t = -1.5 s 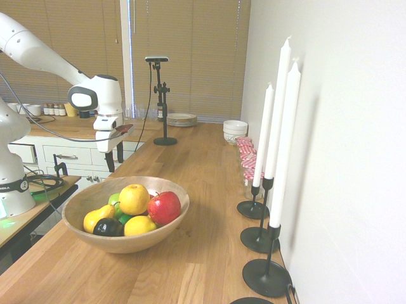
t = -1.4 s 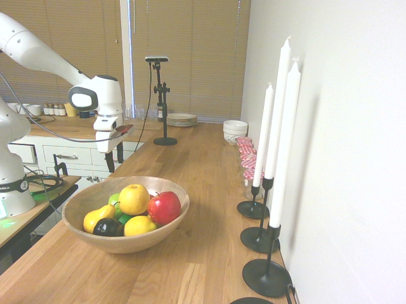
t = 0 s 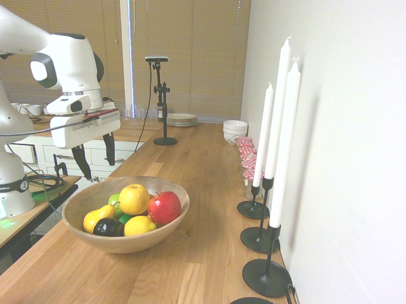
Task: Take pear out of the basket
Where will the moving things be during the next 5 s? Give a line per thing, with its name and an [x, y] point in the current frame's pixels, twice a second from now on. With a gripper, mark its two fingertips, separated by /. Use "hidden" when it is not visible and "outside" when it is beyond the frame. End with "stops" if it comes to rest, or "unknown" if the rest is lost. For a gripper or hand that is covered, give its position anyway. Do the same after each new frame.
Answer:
round yellow pear: [134, 199] [134, 199] [137, 201] [137, 202] [138, 203] [145, 181] [152, 158] [157, 147] [154, 164] [152, 170] [152, 171]
robot gripper: [89, 180]/[112, 165] [91, 199]/[117, 183] [106, 204]/[131, 187] [117, 214]/[138, 193] [124, 218]/[145, 195] [135, 196]/[152, 174] [147, 170]/[158, 151] [153, 156]/[160, 142] [150, 172]/[157, 158] [149, 179]/[155, 165] [148, 181]/[155, 164]

